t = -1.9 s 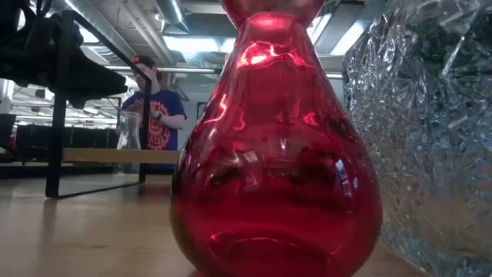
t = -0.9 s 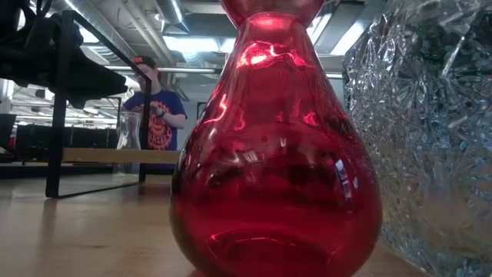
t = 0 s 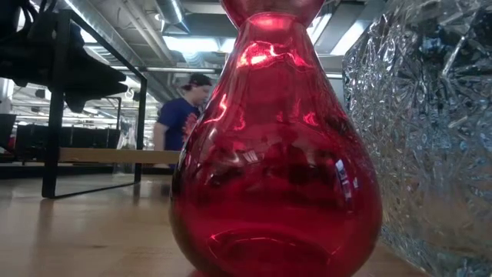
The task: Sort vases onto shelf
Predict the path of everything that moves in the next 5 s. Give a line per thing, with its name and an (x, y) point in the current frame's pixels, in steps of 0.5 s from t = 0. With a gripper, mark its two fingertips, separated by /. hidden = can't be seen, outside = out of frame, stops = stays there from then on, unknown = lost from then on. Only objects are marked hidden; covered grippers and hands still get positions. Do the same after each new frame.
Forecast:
black-framed wooden shelf: (201, 115) (199, 115) (194, 115) stops
robot's left gripper: (128, 88)/(126, 79) (130, 76)/(129, 63) (130, 77)/(129, 61) (131, 67)/(130, 52) outside outside (151, 38)/(158, 33) (145, 73)/(151, 68) (122, 107)/(132, 104) (123, 119)/(133, 117) (128, 122)/(132, 121)
robot's right gripper: (364, 107)/(364, 107) (364, 104)/(364, 104) (361, 57)/(361, 57) (370, 32)/(370, 32) outside outside outside outside stops

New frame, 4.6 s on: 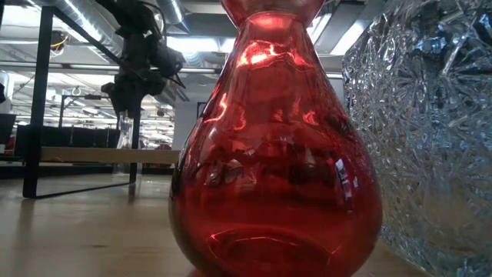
smooth clear glass vase: (128, 144) (128, 144) (128, 128) (164, 83) (202, 79) (213, 86) (176, 94) (164, 100) (164, 102) (164, 105) (164, 106)
robot's left gripper: (124, 121)/(133, 119) (131, 121)/(132, 121) (126, 110)/(126, 109) (159, 48)/(159, 48) (193, 47)/(193, 46) (208, 59)/(208, 58) (178, 66)/(178, 66) (164, 73)/(164, 72) (165, 71)/(166, 70) (162, 75)/(165, 68) (149, 48)/(153, 40)

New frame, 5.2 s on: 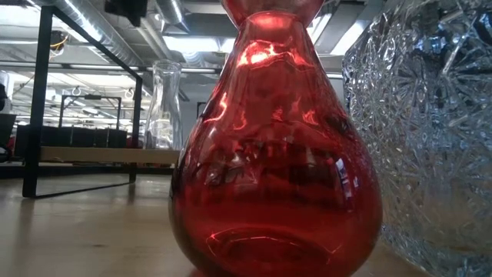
robot's left gripper: (138, 27)/(142, 19) outside outside outside outside outside outside outside outside (231, 49)/(232, 48) (224, 84)/(224, 83)

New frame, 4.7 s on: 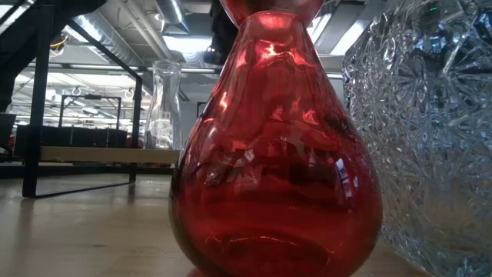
robot's left gripper: (236, 64)/(236, 64) (215, 92)/(216, 91) (216, 97)/(217, 95) (215, 100)/(218, 94) (222, 90)/(226, 82) (234, 52)/(239, 43) outside outside outside outside outside
robot's right gripper: outside outside outside outside outside outside outside (249, 52)/(256, 58) (246, 100)/(253, 104) (250, 115)/(255, 117) (254, 126)/(261, 128)

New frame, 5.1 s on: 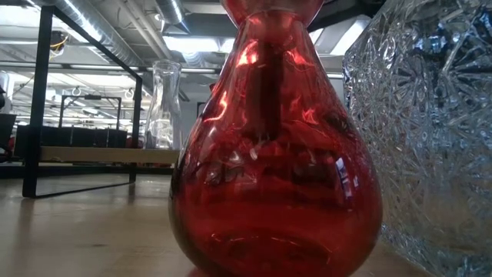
robot's right gripper: (255, 130)/(262, 132) (254, 128)/(255, 128) (270, 91)/(271, 91) (268, 78)/(268, 78) (291, 85)/(291, 85) (290, 88)/(291, 88) (285, 86)/(287, 89) (284, 82)/(288, 88) (296, 86)/(297, 87) (332, 89)/(332, 89) (345, 87)/(345, 87)

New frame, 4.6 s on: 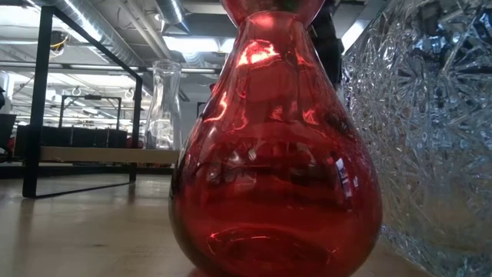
robot's right gripper: (335, 89)/(335, 89) (350, 87)/(350, 87) (353, 93)/(353, 93) (350, 85)/(350, 85) (351, 82)/(351, 82) (353, 90)/(353, 90) (352, 89)/(352, 89) (350, 88)/(354, 94) (344, 72)/(350, 81) (289, 83)/(298, 86) (286, 106)/(291, 108)

